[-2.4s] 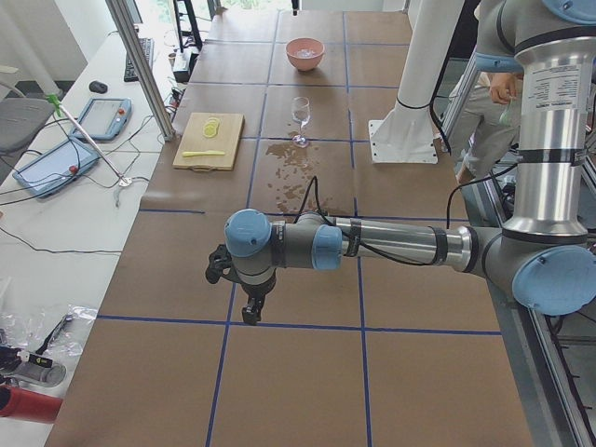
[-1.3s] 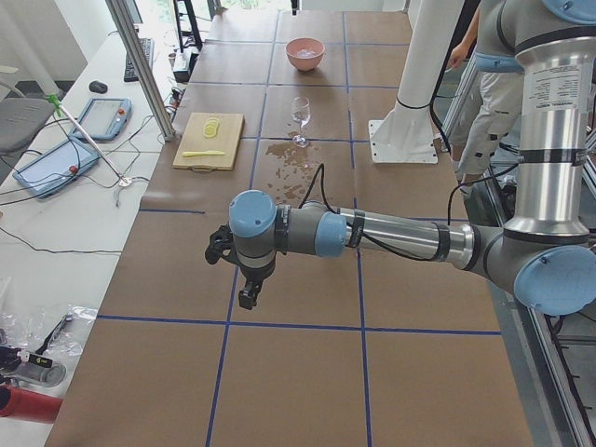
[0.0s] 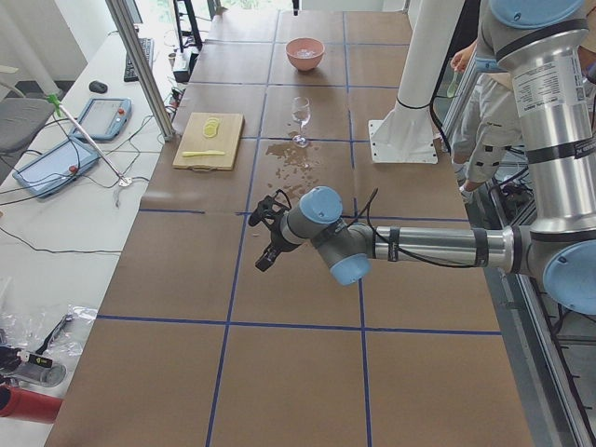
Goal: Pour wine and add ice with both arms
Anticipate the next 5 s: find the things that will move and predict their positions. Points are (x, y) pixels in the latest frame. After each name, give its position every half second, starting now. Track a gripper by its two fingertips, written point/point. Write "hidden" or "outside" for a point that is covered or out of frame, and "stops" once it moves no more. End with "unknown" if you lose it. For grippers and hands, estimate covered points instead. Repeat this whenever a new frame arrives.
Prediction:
robot's left gripper: (260, 265)/(277, 242) (284, 264)/(298, 242) (298, 264)/(307, 242) (304, 259)/(312, 236) (319, 244)/(328, 223) (331, 239)/(341, 218) (334, 232)/(344, 213) (332, 234)/(341, 216) (329, 233)/(337, 214) (324, 235)/(331, 216) (318, 236)/(324, 217)

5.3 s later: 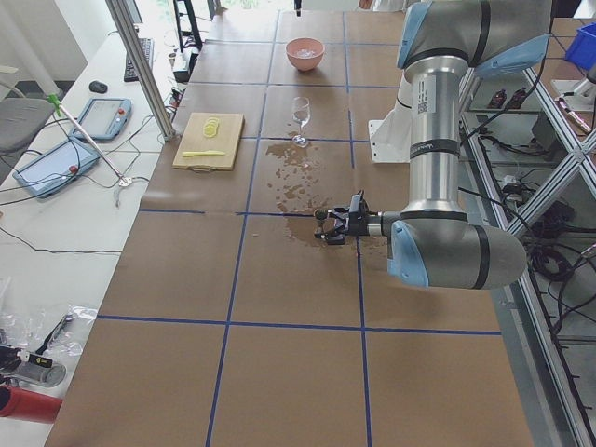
steel jigger: (320, 223) (320, 223) (320, 221) (320, 219) (319, 214) (313, 181) (308, 148) (303, 123) (301, 115) (299, 108) (296, 104)
robot's left gripper: (315, 235)/(321, 216) (314, 236)/(319, 220) (314, 229)/(317, 221) (314, 226)/(316, 222) (313, 214)/(315, 210) (307, 179)/(309, 175) (301, 144)/(303, 142) (298, 119)/(300, 118) (296, 113)/(299, 113) (292, 110)/(294, 111) (290, 107)/(292, 109)

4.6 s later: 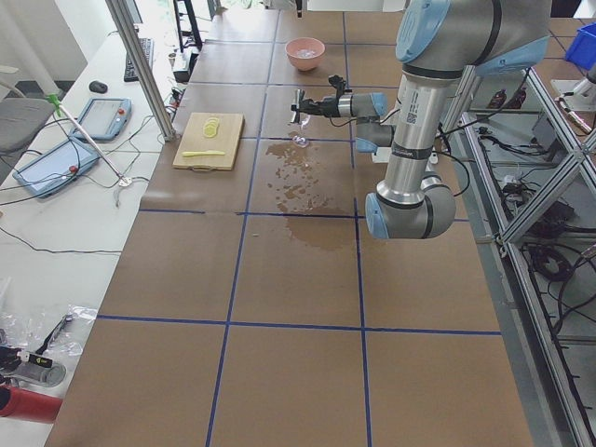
steel jigger: (298, 106) (296, 104) (294, 102) (293, 101) (293, 100) (292, 100) (293, 100) (294, 100) (296, 100) (297, 114) (299, 137)
robot's left gripper: (291, 109)/(294, 111) (289, 106)/(291, 109) (286, 101)/(288, 105) (285, 100)/(287, 105) (286, 98)/(287, 103) (287, 102)/(288, 106) (287, 102)/(289, 105) (287, 102)/(289, 104) (288, 102)/(290, 103) (289, 101)/(292, 100) (291, 124)/(294, 123)

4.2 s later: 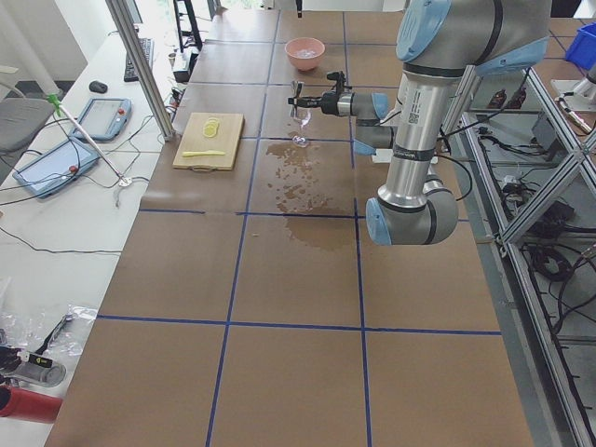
steel jigger: (296, 100) (298, 123) (299, 146) (302, 170) (307, 199) (313, 213) (318, 215) (320, 217) (323, 219) (326, 222) (330, 224)
robot's left gripper: (288, 102)/(291, 102) (290, 104)/(292, 102) (292, 138)/(295, 137) (294, 181)/(297, 180) (299, 210)/(302, 208) (308, 218)/(311, 214) (314, 220)/(317, 216) (317, 224)/(320, 220) (319, 223)/(321, 219) stops

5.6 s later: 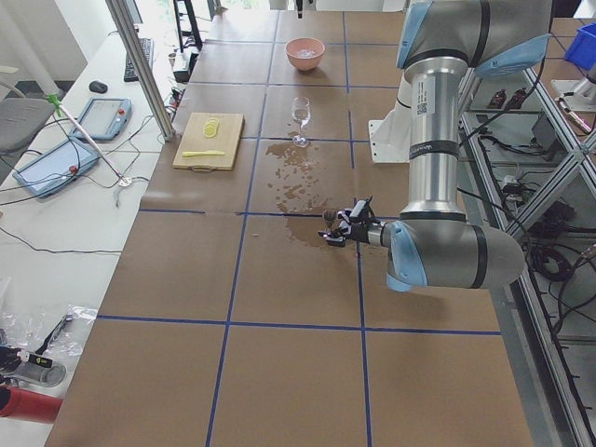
robot's left gripper: (320, 234)/(332, 217) (326, 244)/(341, 229) (332, 260)/(349, 246) (318, 269)/(336, 256) (292, 276)/(310, 266) (265, 287)/(284, 276) (245, 279)/(265, 262) (259, 260)/(268, 234) (275, 247)/(279, 219) (261, 275)/(272, 248) (243, 285)/(254, 256)
robot's right gripper: (301, 21)/(301, 15) (301, 21)/(301, 15) (301, 21)/(300, 15) (301, 21)/(300, 15) (302, 21)/(301, 15) (301, 20)/(300, 15) (296, 18)/(294, 12) (298, 24)/(295, 17) (302, 42)/(301, 35) (303, 52)/(303, 45) (304, 57)/(304, 50)

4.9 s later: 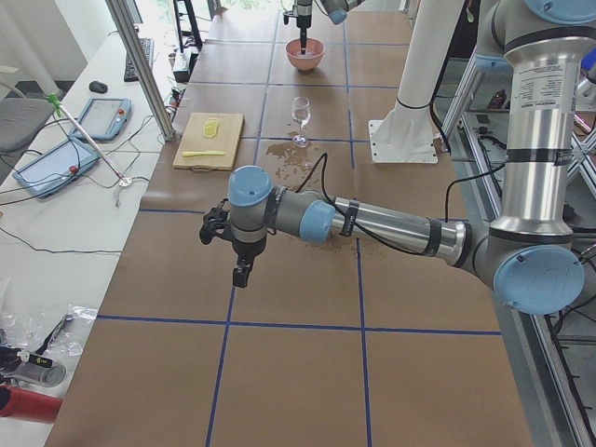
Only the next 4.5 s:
clear ice cube: (304, 53) (304, 53) (301, 55) (294, 60) (291, 69) (294, 85) (296, 99) (298, 106) (299, 112) (301, 117)
robot's left gripper: (243, 285)/(255, 256) (243, 285)/(254, 256) (245, 284)/(256, 255) (250, 288)/(260, 258) (260, 290)/(268, 260) (261, 291)/(269, 260) (261, 291)/(269, 260) (259, 296)/(269, 265) (255, 312)/(265, 280) (264, 321)/(270, 287)
robot's right gripper: (304, 56)/(304, 49) (304, 58)/(304, 55) (303, 54)/(303, 52) (291, 55)/(292, 54) (293, 80)/(295, 78) (293, 97)/(295, 95) (296, 101)/(299, 97) (289, 76)/(295, 70) (282, 41)/(283, 32) (286, 19)/(284, 11)

